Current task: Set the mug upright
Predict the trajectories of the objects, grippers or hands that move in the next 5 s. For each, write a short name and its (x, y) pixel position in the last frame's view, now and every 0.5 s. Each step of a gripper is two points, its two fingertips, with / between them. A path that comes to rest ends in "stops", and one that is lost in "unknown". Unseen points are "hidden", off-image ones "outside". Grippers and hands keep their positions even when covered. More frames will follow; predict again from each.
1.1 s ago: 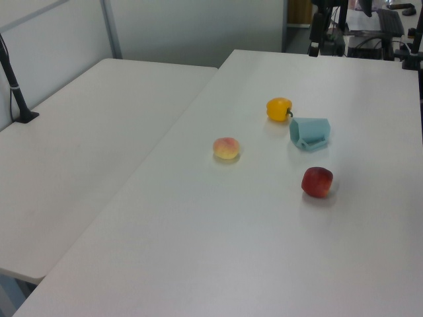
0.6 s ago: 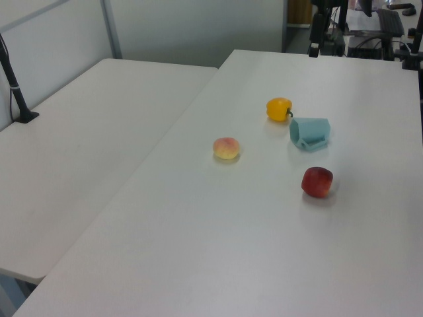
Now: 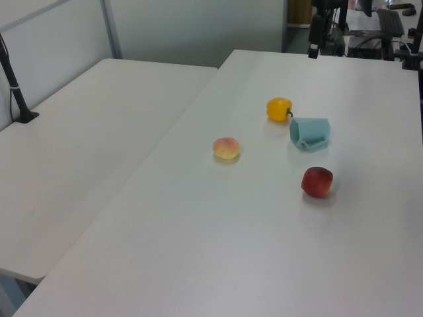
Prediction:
light blue mug: (310, 133) (310, 133) (310, 133) (310, 133) (310, 133) (316, 131) (311, 126) (303, 118) (297, 105) (291, 98) (292, 114)
gripper: (320, 48)/(312, 58) (322, 54)/(297, 65) (313, 96)/(285, 105) (312, 120)/(286, 130) (322, 117)/(297, 131) (322, 119)/(307, 129) (320, 119)/(317, 121) (314, 108)/(312, 110) (302, 97)/(301, 99) (293, 93)/(292, 94) (291, 111)/(291, 112)

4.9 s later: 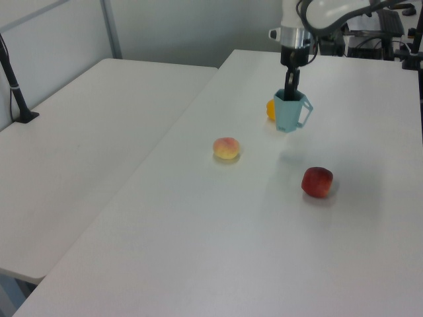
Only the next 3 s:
light blue mug: (291, 110) (292, 131) (290, 137) stops
gripper: (290, 106)/(290, 107) (291, 127)/(291, 129) (289, 126)/(288, 133) (283, 95)/(277, 106) (318, 45)/(309, 53) (342, 27)/(332, 34) (318, 46)/(311, 55)

